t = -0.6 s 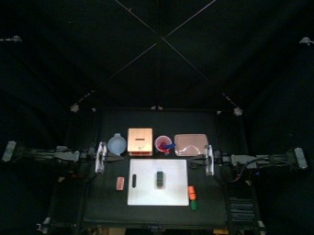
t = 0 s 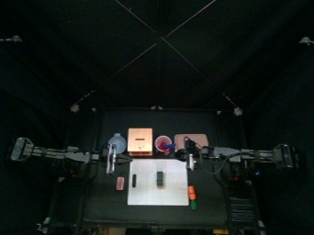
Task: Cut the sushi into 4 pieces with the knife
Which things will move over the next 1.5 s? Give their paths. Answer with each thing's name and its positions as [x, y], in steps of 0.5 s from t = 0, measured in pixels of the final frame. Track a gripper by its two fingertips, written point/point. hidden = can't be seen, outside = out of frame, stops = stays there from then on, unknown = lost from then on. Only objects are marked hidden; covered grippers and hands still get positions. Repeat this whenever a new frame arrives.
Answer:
robot's right gripper: [174, 155]/[174, 155] [164, 157]/[165, 146] stops

